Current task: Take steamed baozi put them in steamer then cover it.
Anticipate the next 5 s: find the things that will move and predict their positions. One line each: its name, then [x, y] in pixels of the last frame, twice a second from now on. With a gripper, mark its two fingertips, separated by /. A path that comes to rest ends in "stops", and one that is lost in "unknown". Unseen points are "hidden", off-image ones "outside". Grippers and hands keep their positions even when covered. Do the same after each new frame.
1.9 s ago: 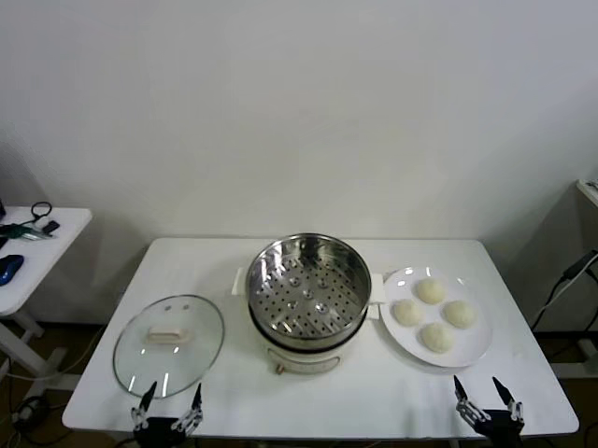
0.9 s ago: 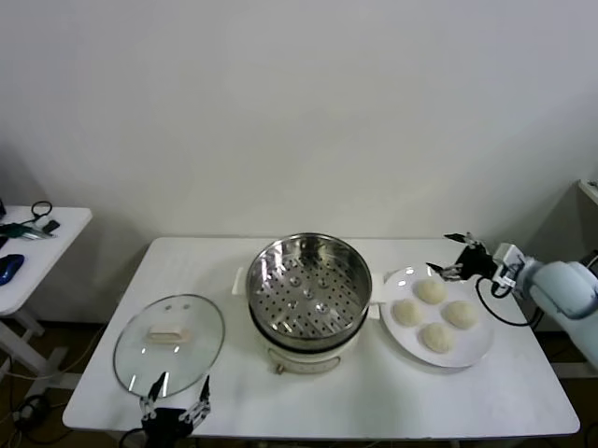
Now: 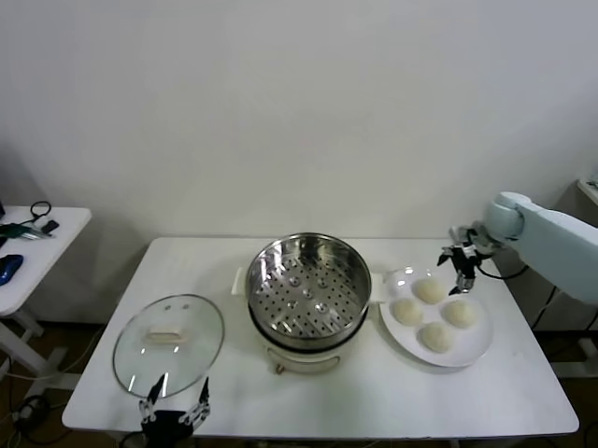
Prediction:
white baozi: [430, 290] [430, 290] [429, 289] [416, 243] [326, 223] [317, 252] [309, 268] stops
robot's right gripper: [438, 270]/[447, 299] [431, 276]/[438, 304] [431, 277]/[436, 299] [392, 210]/[404, 233] [303, 229]/[331, 244] [301, 254]/[329, 262] [297, 264]/[323, 270] [298, 244]/[331, 257] [388, 230]/[409, 259] [425, 278]/[436, 311] [417, 290]/[423, 321]

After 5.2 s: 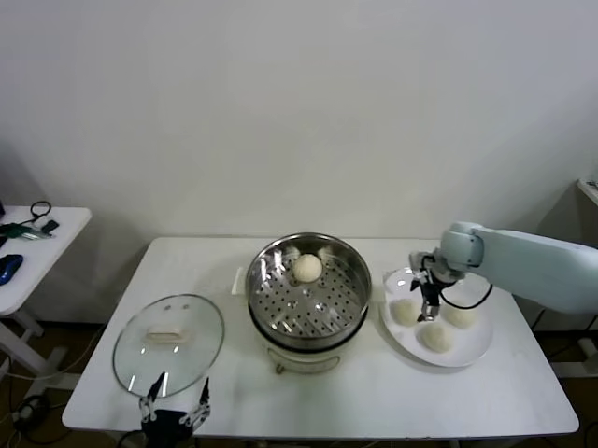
white baozi: [406, 312] [406, 311] [404, 274] [340, 239] [291, 256] [279, 283] [279, 289] stops
robot's right gripper: [412, 293]/[417, 324] [407, 299]/[410, 323] [404, 257]/[408, 280] [320, 215]/[323, 242] [280, 257]/[283, 284] [280, 274]/[282, 299] [281, 271]/[284, 305] [352, 253]/[359, 288] [436, 292]/[444, 329] [450, 314]/[458, 349] [439, 320]/[444, 354]

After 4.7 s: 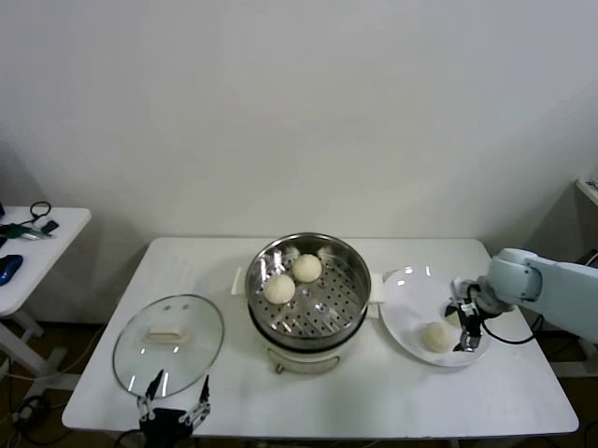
white baozi: [437, 337] [432, 318] [426, 300] [391, 279] [323, 273] [310, 310] [306, 322] stops
robot's right gripper: [447, 318]/[454, 353] [437, 321]/[441, 353] [432, 315]/[436, 340] [375, 232]/[391, 256] [304, 279]/[331, 292] [294, 321]/[323, 326] [290, 319]/[322, 324] [318, 268]/[355, 285] [431, 248]/[451, 281] [459, 285]/[472, 317] [461, 296]/[470, 327]

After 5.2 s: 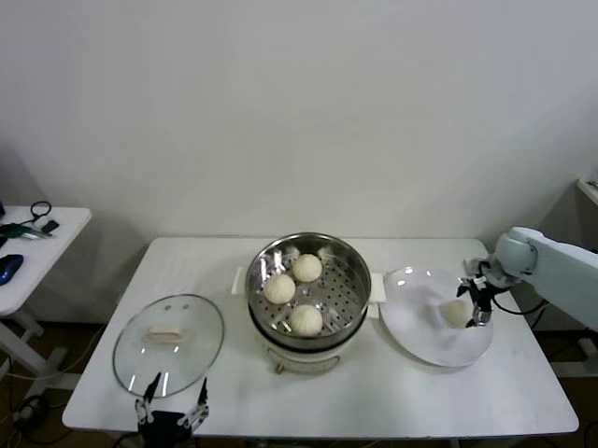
white baozi: [459, 314] [457, 312] [452, 290] [385, 256] [353, 253] [345, 271] [337, 289] stops
robot's left gripper: [160, 371]/[205, 375] [159, 370]/[204, 374] [159, 369]/[204, 373] [162, 368]/[206, 373] [158, 365]/[203, 369] [156, 364]/[201, 367] [153, 361]/[198, 364] [143, 345]/[189, 349] [140, 325]/[186, 330] [123, 311]/[170, 318] [110, 298]/[147, 312]
robot's right gripper: [460, 298]/[468, 328] [460, 300]/[465, 324] [450, 276]/[455, 299] [382, 225]/[388, 251] [339, 255]/[345, 282] [337, 272]/[344, 298] [333, 271]/[342, 302] [338, 219]/[338, 255] [392, 177]/[371, 205] [453, 212]/[420, 228] [480, 311]/[445, 316]

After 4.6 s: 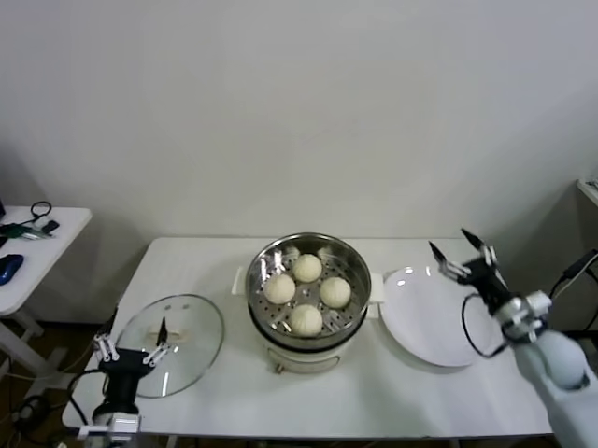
glass lid with white handle: [169, 346] [169, 346] [169, 346] [169, 346] [169, 346] [165, 341] [154, 327] [165, 279] [229, 267] [256, 273] [282, 279]
robot's left gripper: [117, 308]/[164, 316] [120, 301]/[150, 317] [151, 325]/[162, 342] [154, 317]/[161, 334] [158, 312]/[164, 326] [160, 320]/[161, 322] [146, 302]/[147, 304] [141, 246]/[143, 248] [213, 233]/[214, 235] [286, 241]/[287, 243] [309, 250]/[310, 252]
robot's right gripper: [464, 239]/[431, 251] [482, 321]/[447, 325] [494, 344]/[457, 345] [501, 354]/[463, 354] [505, 357]/[466, 357] [506, 356]/[467, 355] [513, 350]/[472, 349] [513, 346]/[472, 345] [508, 344]/[468, 343] [514, 345]/[474, 343] [516, 347]/[476, 345]

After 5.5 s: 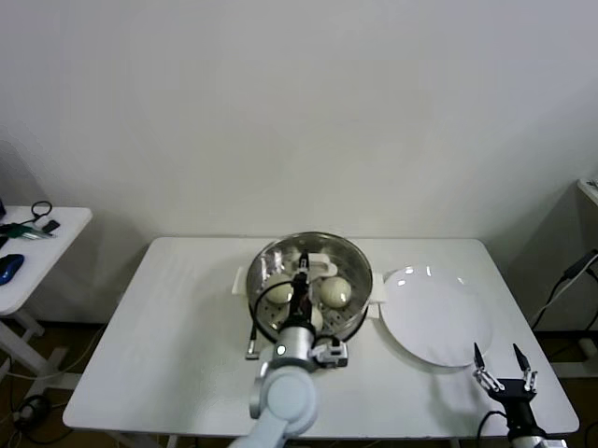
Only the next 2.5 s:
robot's left gripper: [306, 251]/[306, 253] [304, 253]/[305, 255] [306, 256]/[306, 260] [295, 248]/[301, 269] [240, 249]/[267, 275] [164, 286]/[205, 298]
robot's right gripper: [513, 350]/[473, 348] [514, 349]/[474, 347] [514, 350]/[474, 348] [506, 351]/[466, 350] [504, 345]/[465, 342] [499, 347]/[460, 345]

